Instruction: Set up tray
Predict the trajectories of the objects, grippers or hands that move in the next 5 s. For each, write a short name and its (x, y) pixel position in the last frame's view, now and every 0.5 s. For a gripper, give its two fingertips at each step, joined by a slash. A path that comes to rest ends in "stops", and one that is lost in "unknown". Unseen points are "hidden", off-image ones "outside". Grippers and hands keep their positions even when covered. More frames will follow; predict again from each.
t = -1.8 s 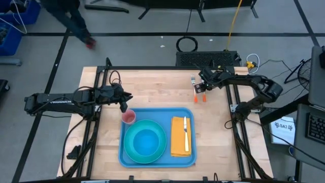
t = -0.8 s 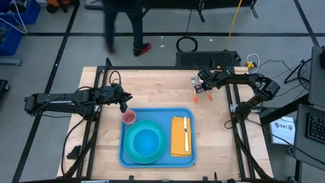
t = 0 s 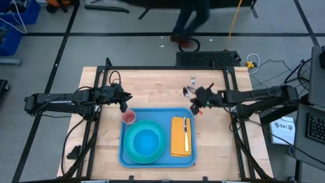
orange-handled spoon: (193, 101) (194, 120) (191, 135) (179, 133) (178, 132) (179, 133) (181, 133) stops
robot's left gripper: (132, 94)/(133, 96) (132, 94)/(133, 96) (132, 94)/(133, 96) (132, 93)/(134, 95) (132, 94)/(133, 96) (132, 94)/(133, 96) (132, 94)/(133, 96) (131, 93)/(133, 95) (131, 93)/(133, 96) (132, 94)/(133, 96) (141, 94)/(142, 96)
robot's right gripper: (191, 99)/(191, 99) (192, 118)/(192, 118) (198, 133)/(198, 133) (172, 133)/(172, 133) (174, 130)/(174, 130) (179, 130)/(179, 130) (181, 129)/(181, 129) (182, 131)/(182, 131) (181, 132)/(183, 131) (176, 124)/(177, 123) (191, 97)/(191, 97)

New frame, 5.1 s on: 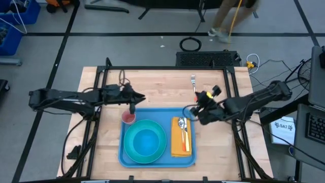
orange-handled fork: (194, 89) (194, 89) (194, 89) (194, 89) (194, 89) (194, 89) (194, 89) (191, 97) (185, 116) (178, 135) (178, 131)
robot's left gripper: (145, 96)/(145, 98) (142, 89)/(143, 92) (135, 88)/(136, 90) stops
robot's right gripper: (195, 92)/(195, 92) (207, 76)/(207, 76) (198, 87)/(199, 86) (198, 88)/(202, 85) (191, 84)/(195, 83) (194, 88)/(198, 87) (193, 89)/(196, 89) (190, 87)/(190, 87) (180, 111)/(180, 111) (176, 134)/(176, 134) (174, 128)/(174, 128)

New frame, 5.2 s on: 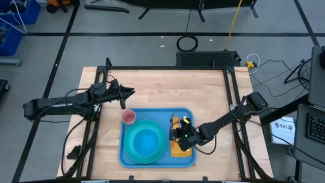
robot's left gripper: (134, 89)/(135, 91) (134, 89)/(135, 91) (134, 89)/(135, 91) (134, 89)/(135, 91) (134, 89)/(135, 92) (134, 89)/(135, 92) (132, 95)/(133, 98) (130, 99)/(130, 102) (130, 103)/(130, 106) stops
robot's right gripper: (172, 130)/(172, 130) (175, 134)/(175, 134) (177, 132)/(177, 132) (178, 134)/(178, 134) (177, 134)/(177, 134) (171, 133)/(173, 133) (175, 123)/(176, 120) (214, 99)/(215, 96) (214, 107)/(214, 104) (210, 120)/(209, 117) (205, 113)/(205, 111)

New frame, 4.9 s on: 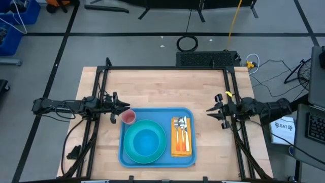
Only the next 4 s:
robot's right gripper: (207, 115)/(206, 112) (205, 108)/(205, 107) stops

